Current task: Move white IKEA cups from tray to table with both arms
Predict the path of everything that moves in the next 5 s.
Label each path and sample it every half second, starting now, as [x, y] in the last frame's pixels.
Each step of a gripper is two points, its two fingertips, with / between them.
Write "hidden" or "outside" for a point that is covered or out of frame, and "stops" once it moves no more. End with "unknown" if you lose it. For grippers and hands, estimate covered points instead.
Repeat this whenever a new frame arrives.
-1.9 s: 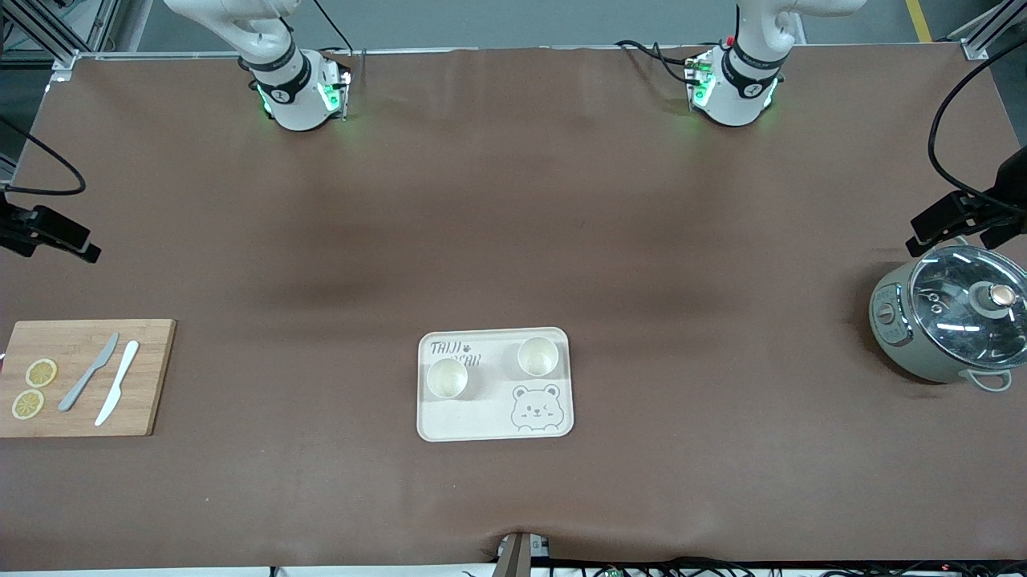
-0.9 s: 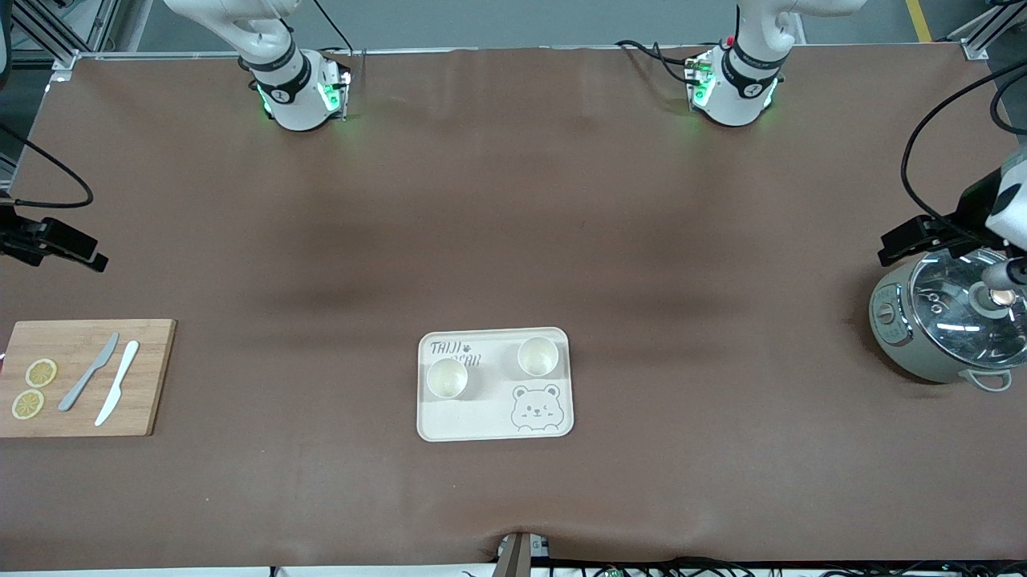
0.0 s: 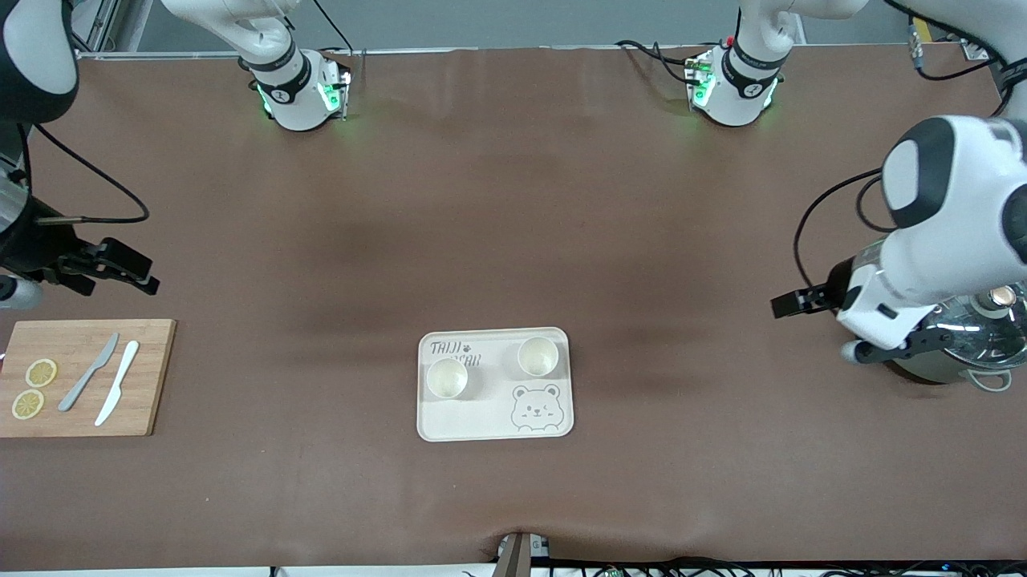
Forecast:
white cup: [538, 356] [538, 356] [538, 356] [538, 356] [538, 356] [538, 356] [538, 356] [538, 356] [544, 358] [610, 372] [680, 387]
robot's left gripper: [779, 311]/[832, 301] [699, 352]/[747, 334] [633, 370]/[677, 346] [591, 368]/[634, 345] [545, 351]/[588, 334] [547, 353]/[587, 337] [546, 360]/[570, 350] [550, 352]/[551, 352] [556, 354]/[557, 353] [621, 361]/[622, 360] [697, 378]/[698, 377]
robot's right gripper: [94, 289]/[153, 289] [194, 302]/[248, 307] [264, 333]/[317, 345] [323, 368]/[372, 380] [368, 372]/[414, 383] [383, 368]/[428, 377] [396, 371]/[440, 379] [404, 373]/[447, 380] [409, 375]/[452, 382] [419, 378]/[445, 383] [431, 382]/[432, 382]

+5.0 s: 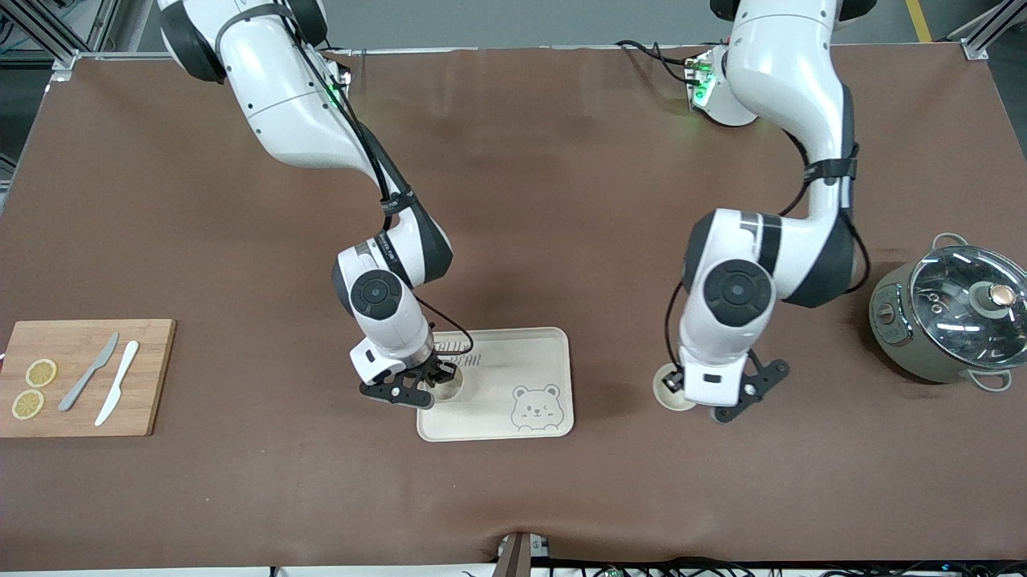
white cup: [444, 380] [438, 383] [372, 399] [316, 403] [260, 408] [206, 412] [228, 412] [241, 412] stops
white cup: [676, 386] [751, 401] [802, 398] [810, 398] [819, 399] [826, 399] stops
robot's left gripper: [692, 376]/[693, 376] [770, 392]/[771, 392] [823, 392]/[825, 392] [851, 401]/[852, 400] [848, 402]/[849, 401] [839, 401]/[850, 399] [827, 406]/[869, 399] [836, 404]/[885, 396] [840, 349]/[894, 340] [874, 291]/[931, 283] [906, 260]/[968, 250]
robot's right gripper: [431, 382]/[432, 382] [424, 386]/[425, 387] [356, 397]/[358, 397] [273, 410]/[275, 410] [207, 413]/[209, 413] [193, 414]/[194, 414] [221, 415]/[223, 414] [226, 415]/[228, 415] [216, 417]/[238, 414] [199, 418]/[241, 412] [185, 389]/[229, 386]

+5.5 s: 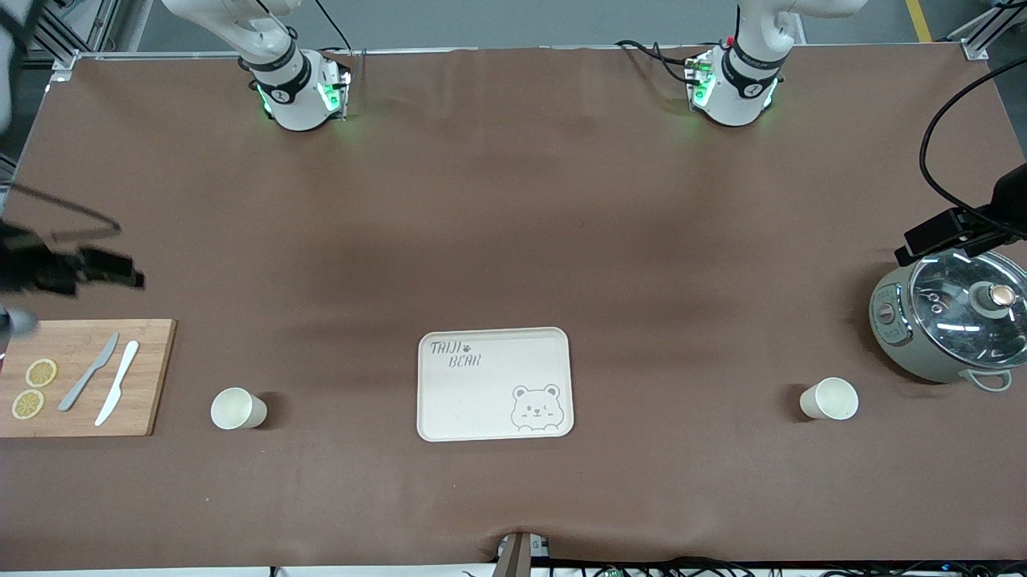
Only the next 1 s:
robot's right gripper: [81, 290]/[143, 282] [14, 184]/[90, 179] [32, 207]/[101, 204]

